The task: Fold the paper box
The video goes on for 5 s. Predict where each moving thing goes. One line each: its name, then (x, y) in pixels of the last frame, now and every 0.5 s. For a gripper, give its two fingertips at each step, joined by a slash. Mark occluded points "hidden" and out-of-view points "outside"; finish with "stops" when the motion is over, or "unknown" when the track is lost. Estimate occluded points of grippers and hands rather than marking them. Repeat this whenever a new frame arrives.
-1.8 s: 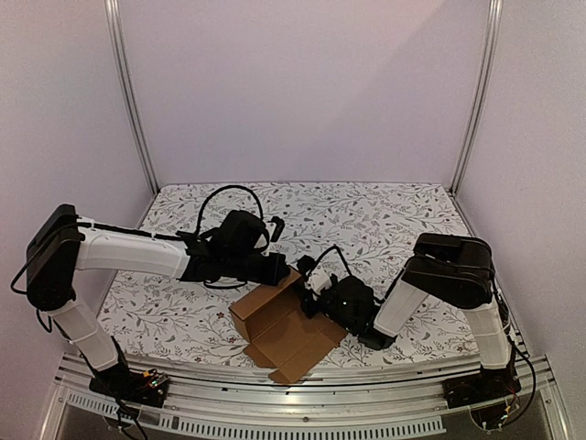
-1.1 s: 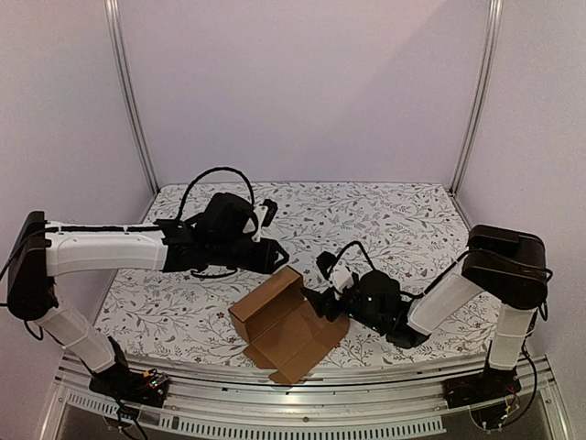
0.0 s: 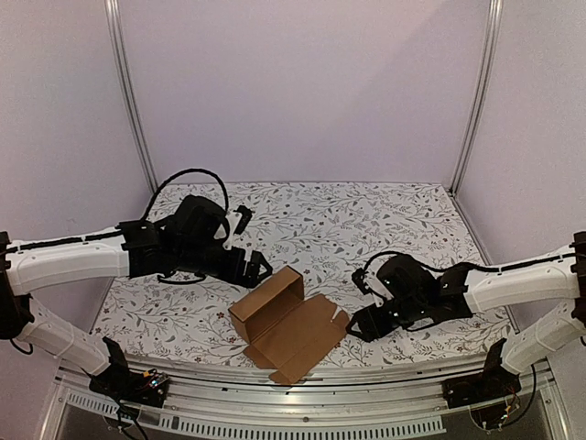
brown cardboard box: (287, 324) (287, 324) (285, 322) (287, 307) (305, 281) (323, 264) (349, 274) (327, 269) (324, 271) (329, 278) (323, 264)
robot's left gripper: (237, 262)/(270, 271) (238, 268)/(271, 278) (240, 272)/(273, 281) (238, 271)/(270, 281) (216, 236)/(247, 243) (214, 226)/(244, 234) (242, 224)/(268, 230) (244, 240)/(269, 247) (237, 250)/(265, 258) (242, 263)/(272, 269) (239, 263)/(269, 268)
robot's right gripper: (348, 330)/(366, 320) (345, 329)/(356, 325) (339, 326)/(342, 325) (345, 312)/(345, 312) (356, 277)/(356, 277) (383, 237)/(383, 237) (390, 233)/(390, 232) (353, 238)/(353, 238) (339, 243)/(339, 233) (337, 252)/(335, 232) (333, 237)/(335, 210)

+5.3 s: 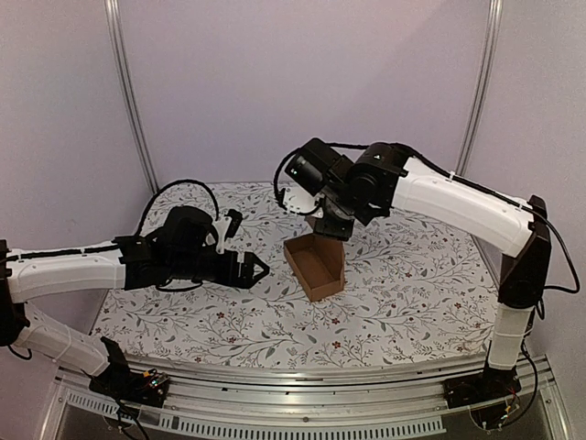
brown cardboard box: (317, 252) (317, 252) (317, 252) (317, 252) (317, 252) (313, 250) (309, 256) (307, 265) (306, 272) stops
robot's left gripper: (237, 265)/(268, 270) (244, 248)/(275, 252) (267, 235)/(290, 240) (279, 234)/(296, 238) (283, 241)/(293, 243) (280, 247)/(285, 248) (269, 259)/(274, 260) (260, 287)/(265, 286) (257, 294)/(269, 291) (239, 285)/(264, 280) (245, 276)/(270, 278)
robot's right gripper: (329, 227)/(335, 194) (361, 220)/(386, 180) (375, 254)/(404, 220) (377, 258)/(406, 225) (372, 262)/(401, 231) (370, 263)/(399, 233) (359, 268)/(390, 243) (345, 290)/(379, 272) (346, 285)/(381, 271) (350, 279)/(385, 263) (350, 279)/(385, 263)

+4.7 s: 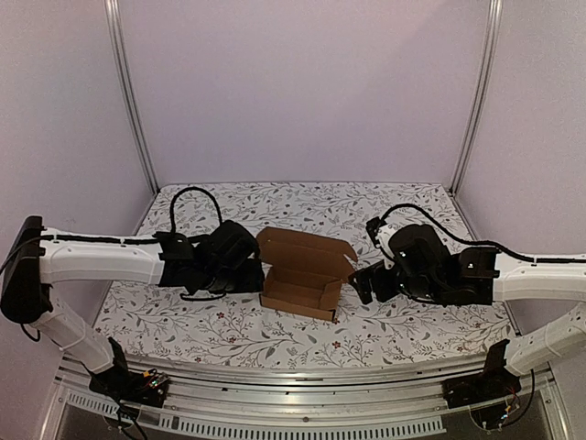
brown cardboard box: (306, 272) (311, 272) (313, 274) (312, 275) (312, 275) (312, 275) (312, 275) (312, 275) (310, 277) (308, 285) (303, 294)
robot's left gripper: (236, 279)/(263, 277) (249, 282)/(271, 285) (254, 281)/(271, 282) (245, 263)/(266, 263) (243, 246)/(267, 251) (253, 231)/(277, 242) (264, 234)/(284, 246) (262, 234)/(281, 247) (257, 233)/(277, 244) (244, 242)/(264, 253) (244, 259)/(256, 268)
robot's right gripper: (350, 279)/(385, 262) (350, 280)/(385, 267) (344, 296)/(381, 285) (348, 293)/(379, 287) (353, 291)/(380, 282) (356, 298)/(383, 284) (349, 290)/(371, 282) (348, 283)/(360, 279) (352, 283)/(353, 283) (357, 283)/(357, 283) (356, 287)/(356, 287)

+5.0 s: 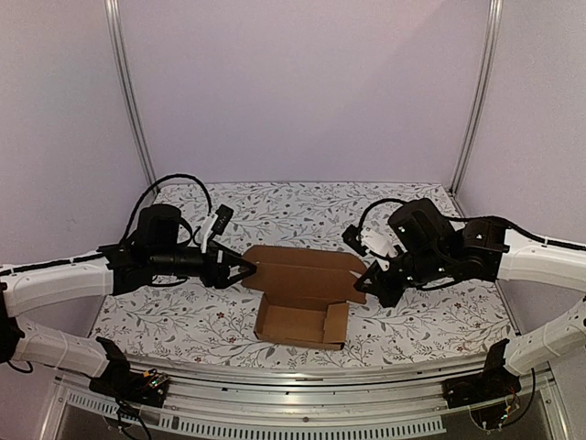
brown cardboard box: (303, 295) (302, 296) (301, 294) (299, 290) (298, 288) (298, 294) (303, 298) (306, 302) (303, 307) (308, 311) (318, 323)
robot's left gripper: (244, 260)/(256, 270) (247, 266)/(252, 270) (245, 269)/(248, 272) (248, 270)/(249, 270) (253, 273)/(253, 273) (266, 281)/(267, 282) (272, 289)/(273, 290) (274, 295)/(275, 295) (275, 299)/(275, 299) (281, 302)/(281, 302) (286, 311)/(287, 311)
robot's right gripper: (356, 287)/(357, 287) (357, 288)/(357, 288) (356, 289)/(356, 289) (352, 283)/(352, 282) (340, 282)/(340, 282) (337, 287)/(337, 287) (339, 285)/(339, 285) (340, 292)/(340, 292) (341, 302)/(341, 302) (339, 307)/(346, 305) (333, 307)/(351, 300)

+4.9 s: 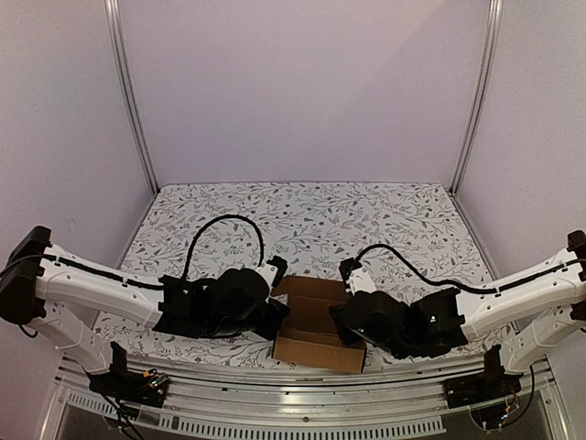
brown cardboard box: (319, 324) (317, 322) (315, 318) (314, 313) (313, 308) (308, 297) (308, 294) (311, 295) (311, 294) (312, 296) (335, 316)
robot's left gripper: (287, 311)/(288, 311) (282, 309)/(282, 310) (280, 308)/(280, 308) (278, 307)/(278, 307) (274, 304)/(275, 304) (273, 304)/(274, 304) (282, 309)/(282, 309) (290, 312)/(291, 312) (291, 312)/(292, 313) (293, 312)/(294, 313) (290, 320)/(299, 327)
robot's right gripper: (330, 310)/(348, 303) (347, 301)/(366, 292) (340, 344)/(341, 343) (313, 375)/(313, 375) (316, 360)/(316, 360) (320, 329)/(320, 329) (320, 319)/(320, 319) (331, 325)/(333, 323) (345, 301)/(348, 299) (320, 245)/(320, 245) (312, 267)/(312, 267)

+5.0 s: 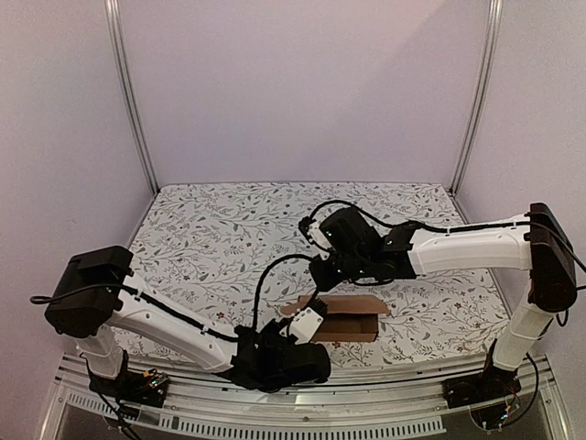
brown cardboard box: (337, 317) (343, 322) (344, 331) (339, 344) (332, 358) (335, 361) (339, 362) (342, 359) (343, 355) (338, 347) (329, 337)
robot's left gripper: (291, 320)/(300, 327) (288, 318)/(307, 334) (275, 320)/(305, 345) (263, 321)/(294, 344) (255, 304)/(286, 322) (260, 302)/(292, 320) (294, 325)/(323, 341) (298, 332)/(328, 345) (299, 331)/(328, 344) (293, 325)/(323, 336) (279, 317)/(311, 320)
robot's right gripper: (312, 268)/(312, 268) (326, 286)/(326, 286) (331, 292)/(331, 292) (332, 299)/(332, 299) (329, 305)/(329, 305) (331, 305)/(331, 305) (333, 305)/(333, 305) (344, 296)/(344, 295) (369, 315)/(389, 305) (367, 352)/(398, 344) (353, 322)/(382, 328)

